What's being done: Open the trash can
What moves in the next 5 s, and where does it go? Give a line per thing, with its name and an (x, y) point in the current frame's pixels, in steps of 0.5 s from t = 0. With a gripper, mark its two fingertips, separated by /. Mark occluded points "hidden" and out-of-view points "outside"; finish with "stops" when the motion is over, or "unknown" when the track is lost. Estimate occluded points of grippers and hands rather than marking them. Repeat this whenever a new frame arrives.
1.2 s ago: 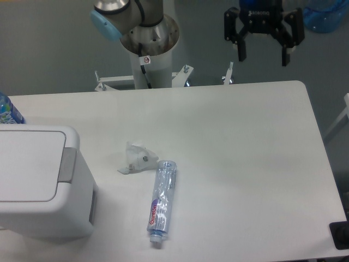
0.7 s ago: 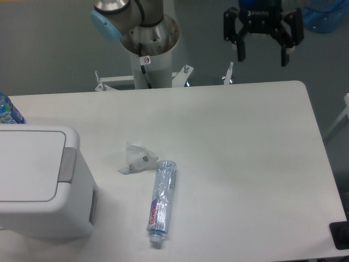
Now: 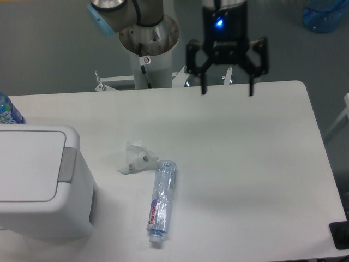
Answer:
gripper: (254, 92)/(210, 92) (192, 128)/(150, 124) (151, 151)/(106, 148) (128, 161)/(84, 155) (120, 165)/(76, 159) (115, 168)/(72, 162) (115, 170)/(72, 163) (114, 170)/(71, 164) (114, 171)/(71, 164) (115, 172)/(72, 165) (122, 168)/(76, 162)

